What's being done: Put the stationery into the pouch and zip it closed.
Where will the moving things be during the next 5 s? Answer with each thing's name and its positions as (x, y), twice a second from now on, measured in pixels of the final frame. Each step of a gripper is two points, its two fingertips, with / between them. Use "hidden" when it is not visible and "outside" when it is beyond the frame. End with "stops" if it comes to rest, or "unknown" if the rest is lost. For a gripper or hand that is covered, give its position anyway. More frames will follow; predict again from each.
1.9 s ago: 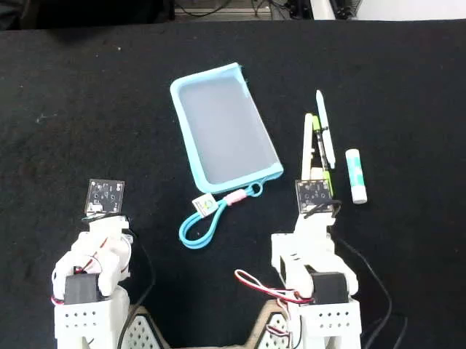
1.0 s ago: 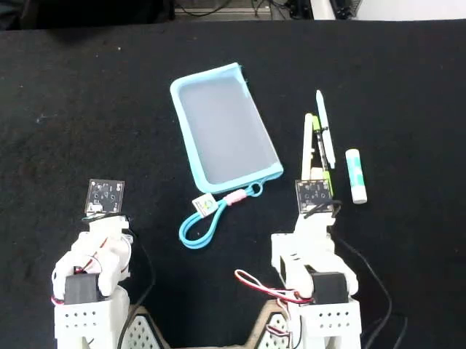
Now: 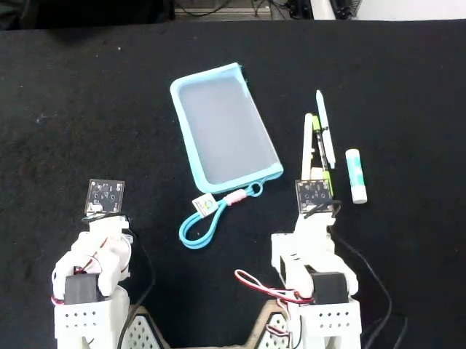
left gripper: (110, 220)/(116, 220) (110, 220)/(116, 220) (110, 220)/(116, 220) (103, 180)/(108, 180) (95, 140)/(100, 140) (106, 159)/(110, 159) stops
right gripper: (301, 220)/(307, 220) (301, 220)/(307, 220) (301, 220)/(307, 220) (289, 201)/(295, 201) (277, 183)/(282, 182) (291, 161)/(296, 160) (259, 169)/(265, 168) (227, 177)/(234, 175) (231, 194)/(239, 192) (232, 200)/(242, 197) (230, 204)/(243, 200)

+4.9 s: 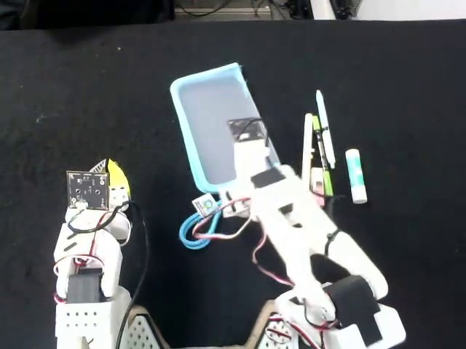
right gripper: (233, 202)/(245, 199) (220, 210)/(234, 203) (211, 217)/(227, 208) (208, 221)/(223, 212) (214, 222)/(228, 213) (264, 210)/(278, 206) (297, 195)/(313, 195) (286, 194)/(303, 194) (283, 201)/(299, 199) (284, 212)/(299, 210) (277, 223)/(293, 219)

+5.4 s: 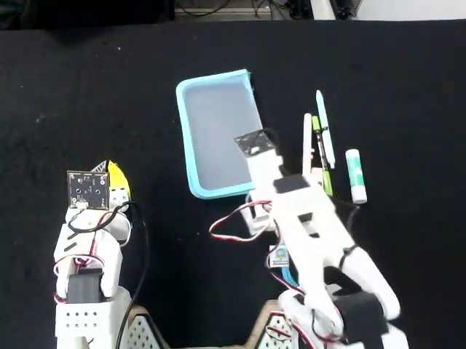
light blue mesh zipper pouch: (223, 135) (223, 135) (223, 135) (223, 135) (223, 135) (218, 132) (202, 139) (198, 141) (197, 140) (181, 135) (177, 137)
left gripper: (106, 161)/(110, 161) (106, 161)/(110, 161) (106, 161)/(110, 161) (106, 161)/(110, 161) (106, 161)/(110, 161) (105, 160)/(110, 160) (103, 157)/(107, 157) (121, 154)/(126, 155) (148, 157)/(154, 159) (171, 189)/(177, 192) (143, 163)/(148, 163)
right gripper: (264, 217)/(284, 211) (267, 228)/(289, 218) (271, 230)/(291, 220) (273, 230)/(288, 221) (272, 223)/(283, 217) (254, 181)/(265, 175) (217, 175)/(228, 164) (208, 178)/(219, 165) (205, 186)/(216, 172) (181, 202)/(189, 184) (185, 212)/(195, 196)

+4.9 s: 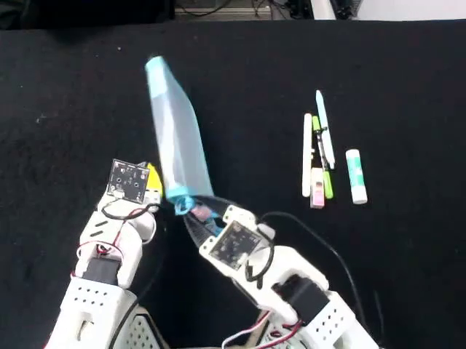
light blue mesh zipper pouch: (177, 136) (178, 146) (179, 151) (180, 151) (180, 151) (180, 151) (181, 149) (186, 144) (192, 139) (189, 138) (180, 145)
left gripper: (144, 162)/(149, 163) (134, 165)/(140, 167) (136, 171)/(148, 176) (158, 181)/(181, 195) (156, 187)/(179, 202) (167, 191)/(189, 205) (176, 195)/(190, 202) (169, 187)/(180, 193) (162, 180)/(171, 184) (137, 166)/(144, 169) (125, 159)/(133, 161)
right gripper: (184, 213)/(194, 196) (189, 208)/(198, 192) (192, 206)/(200, 190) (193, 205)/(201, 189) (193, 205)/(201, 189) (193, 204)/(201, 188) (194, 203)/(202, 187) (198, 197)/(207, 183) (202, 192)/(211, 179) (205, 187)/(214, 175) (217, 191)/(226, 180)

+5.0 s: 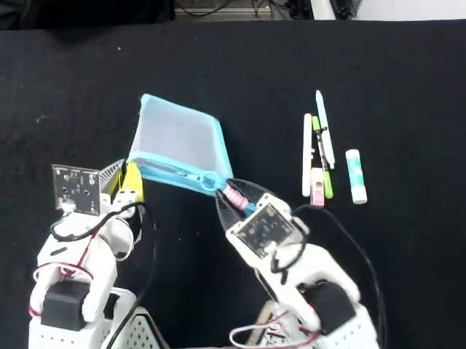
light blue mesh zipper pouch: (180, 145) (168, 151) (167, 153) (166, 154) (165, 156) (165, 151) (166, 147) (166, 146) (164, 154) stops
left gripper: (125, 159)/(133, 161) (103, 143)/(111, 145) (108, 145)/(116, 148) (114, 147)/(121, 150) (119, 149)/(126, 152) (118, 155)/(125, 158) (117, 160)/(125, 164) (116, 166)/(124, 171) (112, 171)/(120, 177) stops
right gripper: (217, 191)/(226, 180) (219, 174)/(228, 161) (228, 169)/(237, 156) (237, 164)/(245, 152) (246, 159)/(254, 148) (262, 163)/(279, 150) (278, 167)/(304, 152) (294, 163)/(325, 148) (306, 131)/(329, 125) (303, 130)/(323, 126) (302, 129)/(320, 126)

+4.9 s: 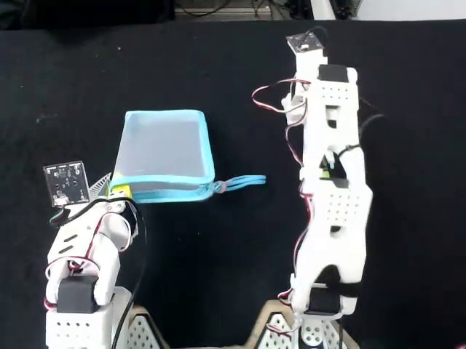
white pen: hidden hidden hidden hidden hidden hidden hidden hidden (299, 179) (299, 202) (300, 215)
right gripper: (303, 128)/(320, 125) (299, 132)/(317, 128) (296, 135)/(313, 130) (292, 135)/(310, 130) (289, 136)/(306, 130) (291, 136)/(307, 130) (294, 137)/(309, 132) (298, 137)/(308, 133) (294, 140)/(304, 138) (287, 166)/(298, 164) (286, 180)/(296, 177)

